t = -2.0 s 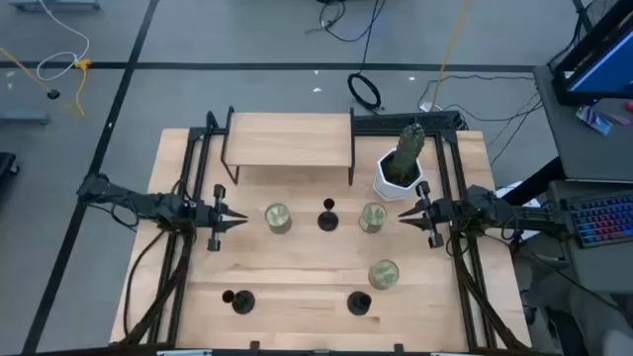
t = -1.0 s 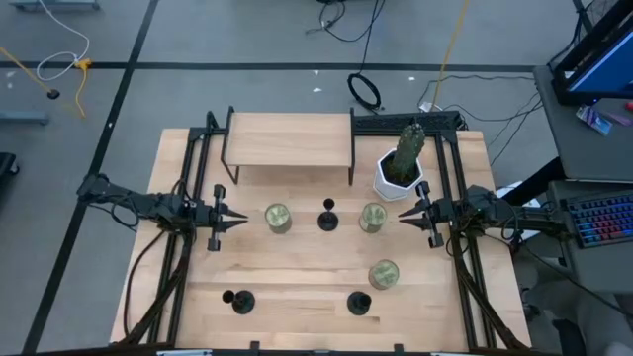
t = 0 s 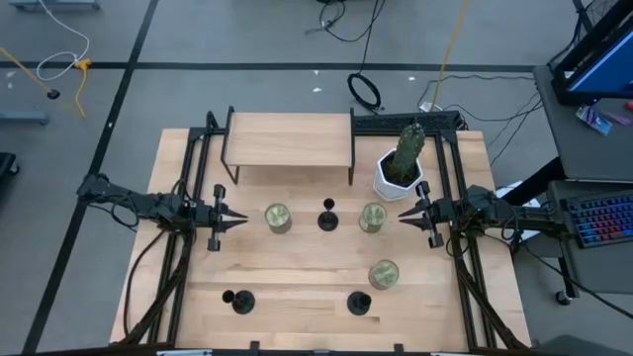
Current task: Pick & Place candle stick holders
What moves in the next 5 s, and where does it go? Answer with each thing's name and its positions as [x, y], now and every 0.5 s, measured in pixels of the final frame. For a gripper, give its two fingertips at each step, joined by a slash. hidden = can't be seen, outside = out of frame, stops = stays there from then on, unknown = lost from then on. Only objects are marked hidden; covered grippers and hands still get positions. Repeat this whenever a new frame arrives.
robot's left gripper: [248, 218]/[247, 221] [248, 218]/[247, 221] [248, 218]/[247, 221] [248, 218]/[247, 221] [248, 218]/[247, 221] [248, 218]/[247, 221] [248, 218]/[247, 221] [248, 218]/[247, 221] [248, 215]/[248, 218] [247, 215]/[247, 218] [245, 201]/[246, 203]
robot's right gripper: [399, 221]/[399, 218] [399, 221]/[399, 218] [399, 221]/[399, 218] [399, 221]/[399, 218] [399, 221]/[399, 218] [399, 221]/[399, 218] [399, 221]/[399, 218] [399, 221]/[399, 218] [402, 218]/[401, 215] [405, 212]/[404, 208] [384, 215]/[381, 203]

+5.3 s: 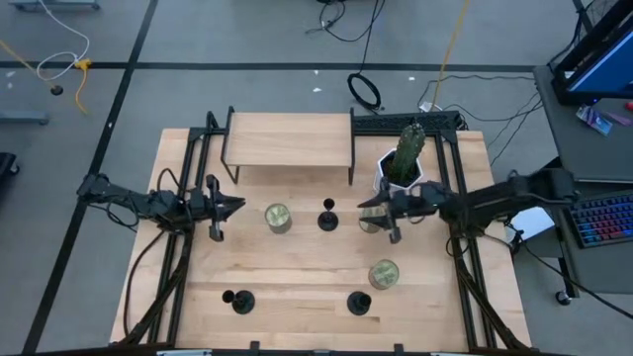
black candlestick holder: [328, 216] [328, 216] [328, 216] [327, 200] [326, 178] [330, 131] [333, 120] stops
robot's left gripper: [245, 200]/[245, 203] [245, 197]/[247, 209] [244, 194]/[246, 206] [247, 198]/[248, 210] [248, 198]/[249, 210] [247, 197]/[248, 209] [247, 197]/[249, 209] [248, 197]/[249, 209] [251, 210]/[250, 223] [246, 250]/[239, 261] [235, 277]/[225, 287]
robot's right gripper: [358, 217]/[356, 206] [345, 215]/[345, 201] [325, 215]/[326, 203] [324, 212]/[324, 211] [326, 162]/[327, 161] [330, 116]/[331, 116] [330, 120]/[331, 120] [337, 114]/[338, 113] [331, 117]/[337, 114] [329, 139]/[337, 132] [337, 169]/[344, 162]

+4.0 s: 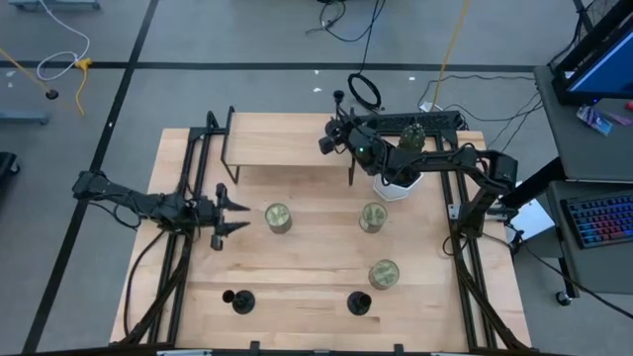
black candlestick holder: [239, 301] [239, 301] [239, 301] [241, 300] [248, 297] [255, 293] [281, 221] [262, 141] [251, 115] stops
robot's left gripper: [251, 210]/[250, 223] [246, 250]/[239, 261] [235, 277]/[225, 287] [237, 290]/[227, 300] [245, 299]/[235, 309] [252, 298]/[251, 299] [291, 219]/[292, 221] [264, 131]/[265, 131] [252, 107]/[252, 108] [250, 110]/[253, 112] [247, 112]/[254, 117]
robot's right gripper: [331, 117]/[337, 114] [329, 139]/[337, 132] [337, 169]/[344, 162] [347, 171]/[354, 164] [348, 172]/[355, 165] [348, 172]/[355, 165] [345, 179]/[351, 172] [338, 201]/[342, 192] [340, 200]/[343, 192] [341, 238]/[339, 224] [359, 279]/[350, 263]

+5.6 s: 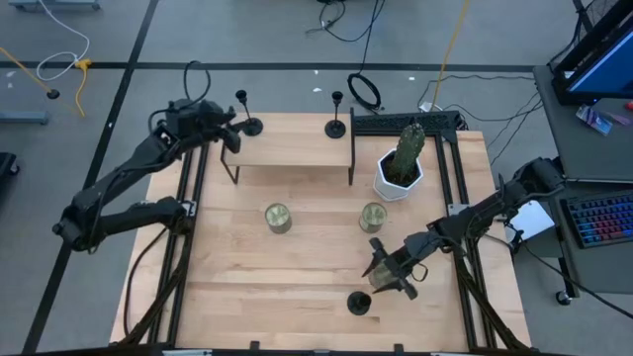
black candlestick holder: [359, 303] [359, 303] [349, 281] [325, 226] [301, 171] [297, 144] [295, 122] stops
robot's left gripper: [235, 116]/[244, 123] [249, 155]/[252, 165] [254, 165]/[256, 176] [256, 163]/[258, 174] [261, 163]/[263, 174] [265, 170]/[266, 182] [266, 169]/[266, 181] [266, 169]/[266, 181] [265, 172]/[265, 183] [259, 206]/[259, 214] [260, 201]/[264, 206]
robot's right gripper: [372, 293]/[362, 278] [372, 304]/[361, 290] [360, 307]/[351, 297] [330, 259]/[330, 259] [299, 166]/[300, 166] [290, 125]/[291, 125] [295, 114]/[296, 114] [295, 112]/[298, 110] [291, 122]/[296, 117] [297, 152]/[301, 146] [298, 180]/[301, 173]

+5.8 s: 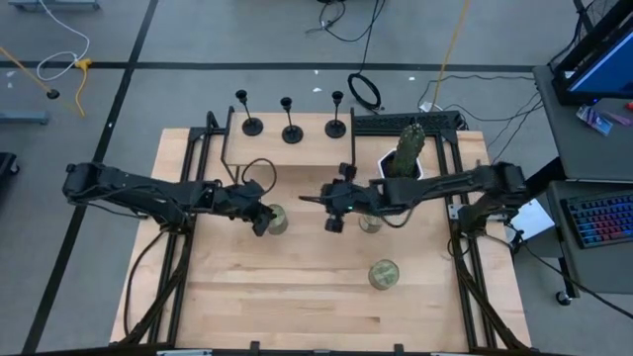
green glass candle jar: [275, 219] [274, 220] [273, 221] [274, 220] [267, 182] [245, 149] [247, 147] [248, 144] stops
robot's left gripper: [272, 211]/[276, 215] [258, 206]/[262, 211] [262, 211]/[265, 215] [267, 212]/[267, 212] [252, 163]/[252, 163] [231, 138]/[231, 138] [232, 134]/[234, 135] [236, 127]/[239, 128] [233, 126]/[240, 130] [235, 137]/[240, 142] [244, 141]/[248, 146]
robot's right gripper: [320, 197]/[321, 190] [339, 218]/[340, 211] [349, 225]/[349, 218] [349, 225]/[349, 218] [349, 225]/[349, 218] [349, 225]/[349, 218] [349, 225]/[349, 218] [349, 225]/[349, 218] [349, 227]/[349, 215] [361, 220]/[361, 208] [382, 222]/[381, 211]

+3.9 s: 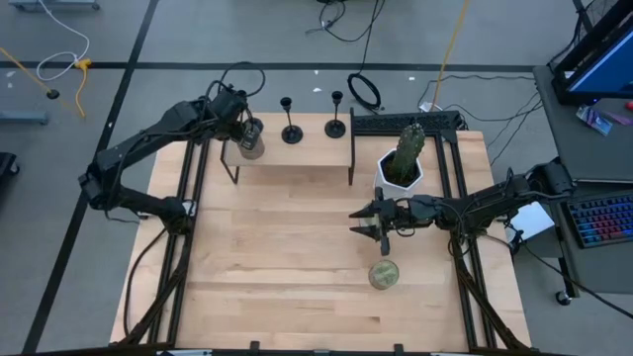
green glass candle jar: [373, 218] [373, 218] [374, 217] [380, 212] [356, 203] [324, 193] [303, 155] [297, 141] [301, 140] [304, 145] [297, 145]
robot's left gripper: [235, 126]/[240, 129] [235, 136]/[240, 140] [242, 139]/[246, 145] [246, 142]/[250, 147] stops
robot's right gripper: [349, 227]/[349, 216] [358, 222]/[358, 210] [381, 223]/[381, 212] [384, 221]/[383, 215] [365, 228]/[365, 227] [327, 223]/[327, 223] [297, 169]/[297, 169] [296, 152]/[296, 152] [299, 146]/[300, 145] [299, 147]/[299, 145] [290, 149]/[290, 147]

